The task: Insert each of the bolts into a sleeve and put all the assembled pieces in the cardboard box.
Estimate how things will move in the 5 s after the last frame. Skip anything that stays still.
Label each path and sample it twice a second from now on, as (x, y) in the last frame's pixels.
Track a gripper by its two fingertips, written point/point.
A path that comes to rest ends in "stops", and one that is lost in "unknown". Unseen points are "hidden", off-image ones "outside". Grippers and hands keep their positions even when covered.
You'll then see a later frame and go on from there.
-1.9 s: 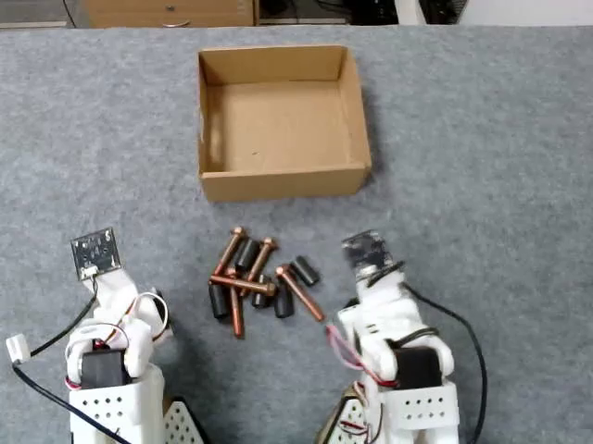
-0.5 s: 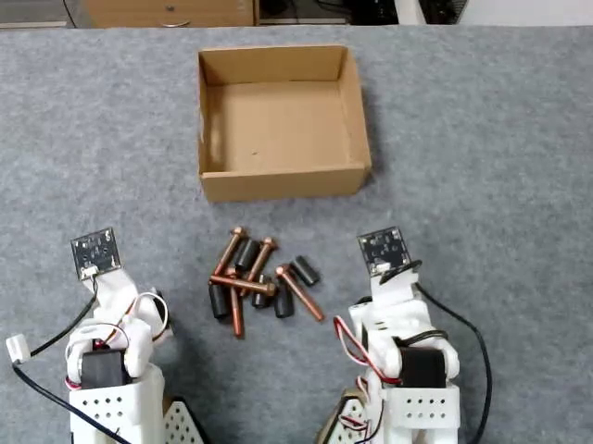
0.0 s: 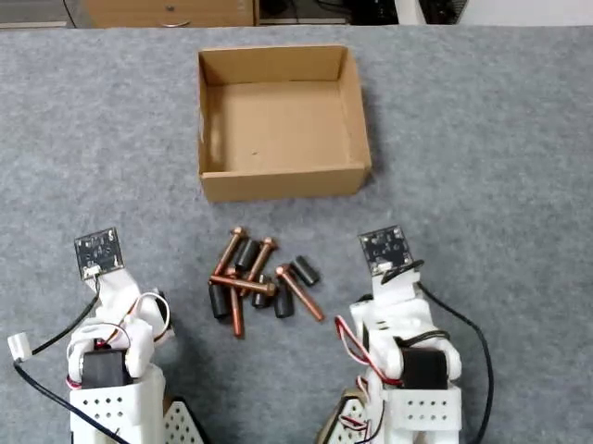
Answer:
left gripper: (148, 297)/(158, 293) (149, 298)/(158, 295) (149, 298)/(158, 295) (149, 298)/(158, 295) (149, 298)/(158, 295) (149, 298)/(158, 295) (149, 298)/(158, 295) (149, 298)/(158, 295) (149, 298)/(158, 295) (149, 298)/(158, 295) (137, 284)/(147, 281)
right gripper: (363, 299)/(373, 296) (372, 269)/(382, 267) (334, 271)/(350, 262) (312, 270)/(333, 257) (300, 269)/(323, 254) (296, 273)/(319, 257) (296, 273)/(319, 257) (296, 274)/(316, 261) (296, 275)/(314, 264) (294, 264)/(311, 254) (326, 256)/(345, 251)

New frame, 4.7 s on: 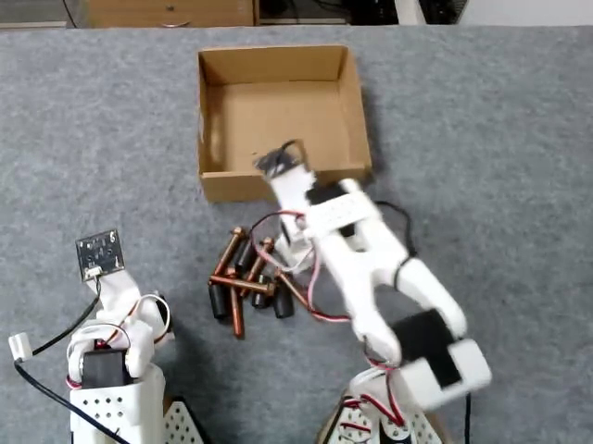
black sleeve: hidden hidden hidden (455, 249) (452, 253) (450, 257) (448, 260) stops
left gripper: (149, 298)/(158, 295) (130, 274)/(140, 271) (110, 250)/(121, 247) (109, 233)/(122, 233) (136, 224)/(153, 232) (163, 216)/(185, 231) (196, 234)/(208, 256) (230, 259)/(229, 286) (240, 263)/(237, 292) (245, 269)/(241, 295) (246, 271)/(243, 294)
right gripper: (293, 259)/(309, 249) (348, 254)/(369, 252) (404, 248)/(429, 255) (436, 247)/(464, 258) (434, 251)/(462, 261) (431, 255)/(460, 265) (429, 258)/(458, 267) stops

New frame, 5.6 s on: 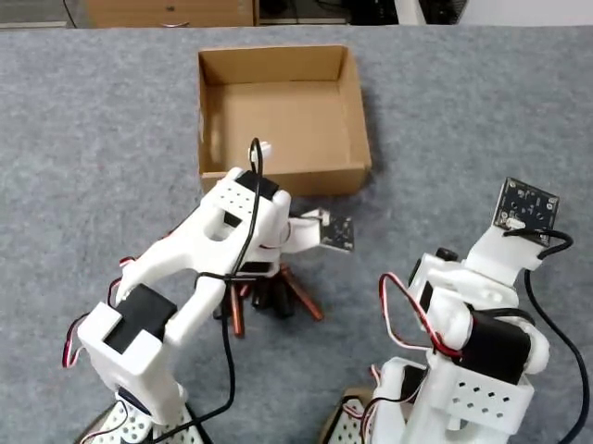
black sleeve: (444, 262) (444, 262) (444, 262) (446, 254) (437, 228) (382, 213) (317, 228) (296, 230) (281, 234) (275, 241) (273, 249)
copper bolt: hidden hidden hidden hidden (180, 184) (120, 189) (125, 207) (159, 191) (200, 183) (222, 185) (229, 193)
left gripper: (246, 271)/(246, 286) (246, 272)/(246, 284) (246, 261)/(246, 273) (233, 220)/(240, 231) (174, 171)/(191, 173) (107, 177)/(125, 172) (109, 197)/(125, 193) (143, 182)/(159, 179) (186, 172)/(201, 170) (208, 173)/(224, 172) (215, 178)/(230, 177)
right gripper: (426, 260)/(454, 268) (426, 260)/(454, 268) (426, 260)/(454, 268) (429, 252)/(457, 261) (420, 227)/(448, 235) (367, 216)/(394, 216) (303, 234)/(328, 227) (283, 237)/(307, 229) (268, 242)/(292, 234) (263, 249)/(286, 241) (261, 257)/(284, 249)

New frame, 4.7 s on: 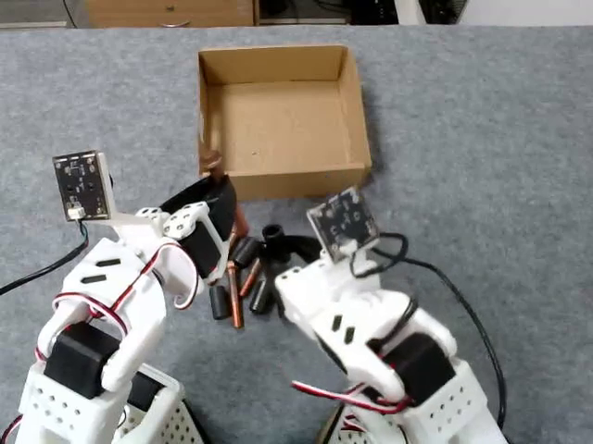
black sleeve: (276, 243) (271, 253) (270, 254) (269, 255) (268, 256) (268, 256) (267, 256) (266, 256) (266, 256) (269, 255) (282, 237)
copper bolt: (225, 191) (234, 195) (250, 204) (250, 205) (250, 207) (250, 212) (251, 221) (252, 230) (252, 235) (255, 231) (268, 208)
left gripper: (211, 179)/(227, 179) (219, 178)/(234, 177) (236, 188)/(252, 187) (237, 190)/(253, 189) (237, 191)/(253, 190) (237, 196)/(253, 196) (237, 207)/(253, 207) (237, 219)/(253, 218) (237, 225)/(253, 224) (237, 235)/(267, 245) (234, 238)/(283, 257)
right gripper: (264, 252)/(287, 243) (258, 261)/(282, 253) (258, 261)/(282, 253) (256, 263)/(280, 254) (255, 264)/(279, 255) (255, 264)/(279, 255) (255, 264)/(279, 255) (256, 264)/(279, 255) (256, 264)/(279, 255) (258, 262)/(281, 253) (271, 244)/(294, 235)

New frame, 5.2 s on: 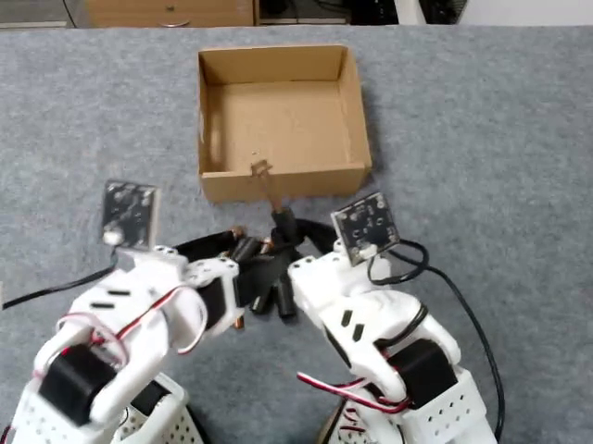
black sleeve: (287, 228) (320, 193) (342, 182) (368, 151) (355, 96) (340, 88) hidden (348, 139) stops
copper bolt: (273, 198) (311, 158) (340, 171) (367, 153) (355, 101) (340, 95) hidden (348, 145) stops
left gripper: (233, 238)/(287, 257) (224, 247)/(283, 268) (221, 251)/(281, 272) (219, 251)/(275, 270) (189, 255)/(208, 257) (176, 271)/(188, 273) (180, 275)/(191, 277) (181, 276)/(192, 277) (183, 286)/(194, 288) (180, 288)/(191, 290) (164, 290)/(176, 289)
right gripper: (276, 235)/(299, 227) (307, 198)/(332, 190) (328, 182)/(355, 176) (353, 153)/(380, 152) (341, 101)/(366, 102) (335, 111)/(357, 110) (340, 133)/(365, 132) (338, 129)/(368, 127) (347, 94)/(380, 94) (340, 123)/(376, 121) (324, 219)/(358, 214)

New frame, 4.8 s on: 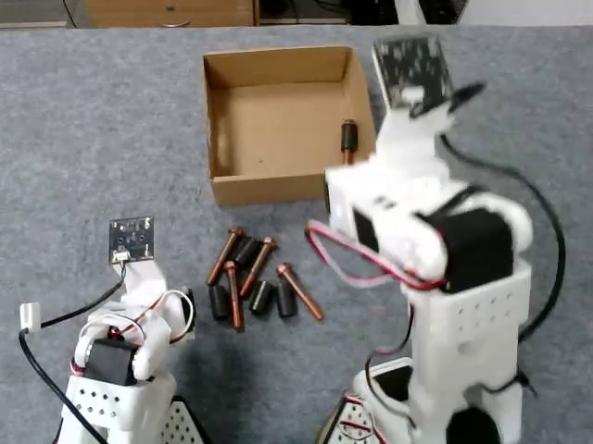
left gripper: (177, 291)/(188, 292) (145, 288)/(157, 284) (125, 289)/(135, 284) stops
right gripper: (332, 190)/(367, 185) (313, 263)/(344, 256) (291, 288)/(321, 281) (280, 300)/(309, 292) (264, 310)/(293, 301) (259, 303)/(287, 298) (255, 298)/(283, 296) (258, 301)/(284, 299) (259, 302)/(283, 301) (255, 298)/(277, 300) (253, 285)/(272, 288)

